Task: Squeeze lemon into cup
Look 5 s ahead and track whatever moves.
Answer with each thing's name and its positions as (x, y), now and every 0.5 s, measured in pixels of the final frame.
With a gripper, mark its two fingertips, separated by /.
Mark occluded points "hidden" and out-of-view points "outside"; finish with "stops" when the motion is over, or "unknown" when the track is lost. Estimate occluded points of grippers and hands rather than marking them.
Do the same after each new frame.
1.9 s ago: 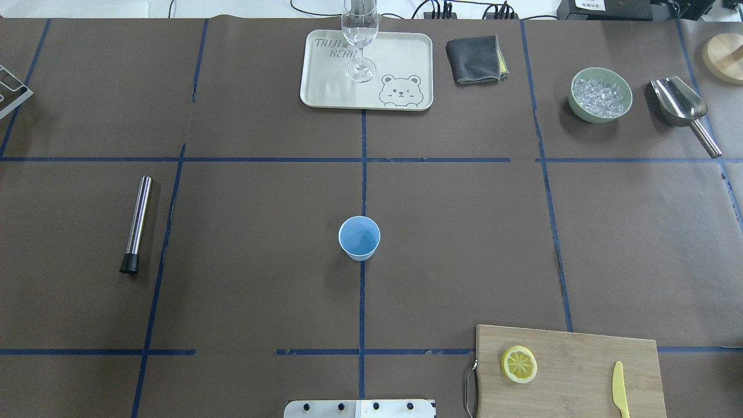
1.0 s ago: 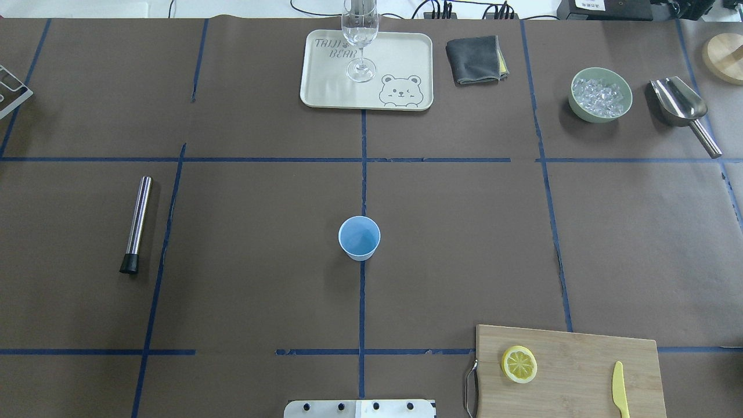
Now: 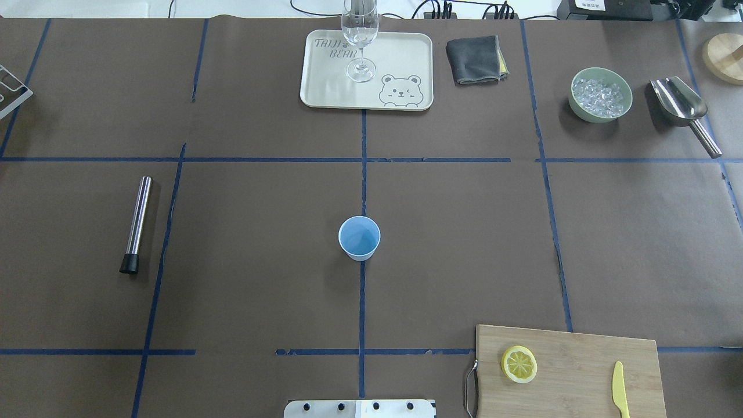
lemon slice: (519, 363) (519, 363) (519, 363) (519, 363) (519, 363) (519, 363) (519, 363) (519, 362) (520, 357) (521, 350) (522, 338)
robot's right gripper: outside (675, 206)/(722, 197) (574, 278)/(624, 277) (526, 349)/(575, 347) (500, 367)/(548, 364) (490, 371)/(537, 367) (487, 367)/(534, 363) (491, 365)/(534, 361) (495, 364)/(531, 361) (497, 364)/(528, 361) (501, 341)/(525, 341)

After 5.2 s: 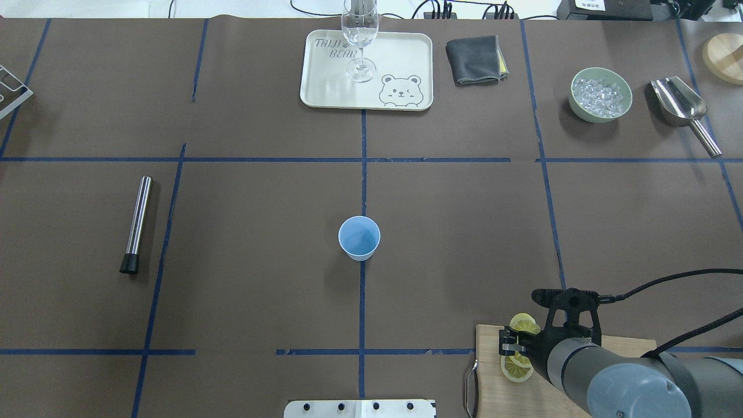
lemon slice: (524, 327) (518, 292) (476, 244) hidden hidden hidden hidden hidden hidden hidden (361, 243)
robot's right gripper: (503, 330)/(528, 330) (500, 297)/(522, 298) (457, 253)/(478, 254) (398, 221)/(418, 223) (359, 215)/(377, 216) (350, 235)/(366, 236) (342, 239)/(372, 240) (333, 237)/(382, 237) (396, 195)/(445, 187) (546, 146)/(591, 130) (724, 143)/outside

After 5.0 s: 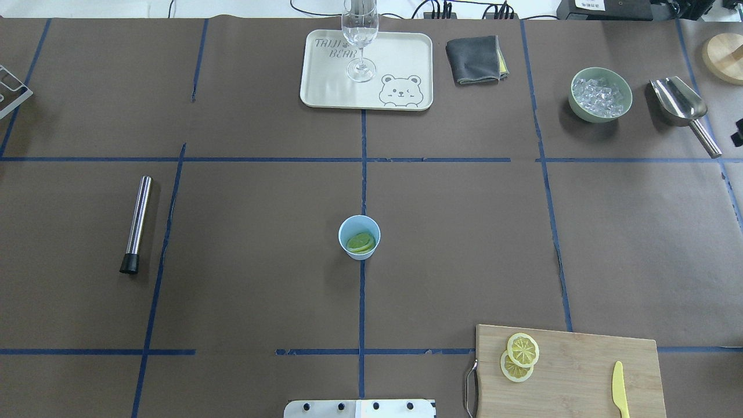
steel muddler with black tip: (137, 225) (137, 225) (137, 225) (137, 225) (137, 225) (137, 225) (136, 226) (136, 225) (158, 202) (198, 159) (254, 163)
robot's left gripper: outside outside/(19, 108) (56, 135)/(90, 142) (124, 171)/(148, 172) (132, 181)/(156, 182) (136, 188)/(159, 190) (136, 192)/(159, 193) (143, 192)/(154, 193) (158, 177)/(170, 179) (213, 120)/(224, 128) (274, 91)/(283, 101)
robot's right gripper: (731, 145)/outside outside outside outside outside outside outside outside outside outside outside

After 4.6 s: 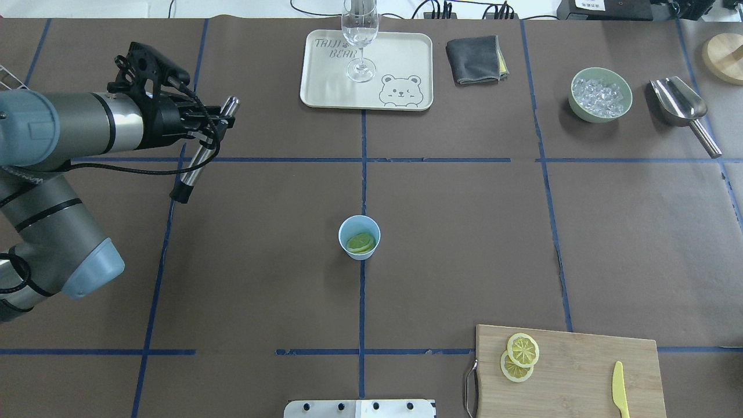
steel muddler with black tip: (206, 151) (266, 166) (326, 180) (350, 192) (360, 203) (370, 214) (369, 194) (363, 164) (313, 137) (238, 135) (174, 160)
robot's left gripper: (226, 111)/(236, 119) (282, 89)/(290, 100) (336, 134)/(342, 147) (381, 162)/(388, 176) (389, 175)/(396, 188) (386, 190)/(394, 203) (387, 182)/(395, 195) (372, 130)/(380, 143) (337, 92)/(346, 104) (259, 97)/(268, 107) (169, 127)/(179, 134)

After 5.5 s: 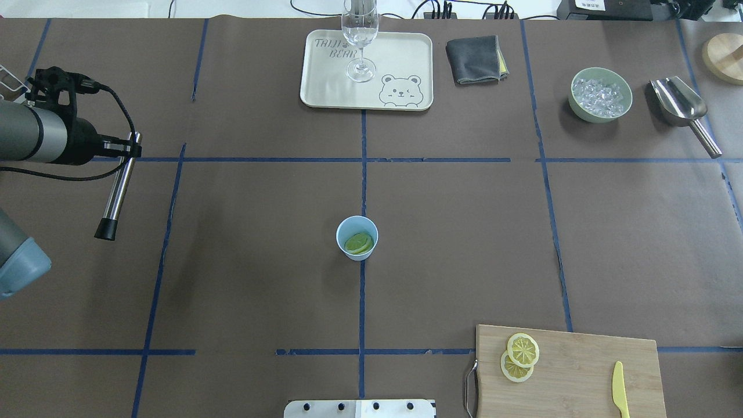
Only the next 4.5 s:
steel muddler with black tip: (120, 188) (119, 202) (136, 228) (140, 234) stops
robot's left gripper: (127, 149)/(140, 151) (117, 162)/(130, 163) (139, 193)/(152, 193) (144, 200)/(157, 200) (136, 198)/(161, 201) (64, 146)/(105, 161) outside outside outside outside

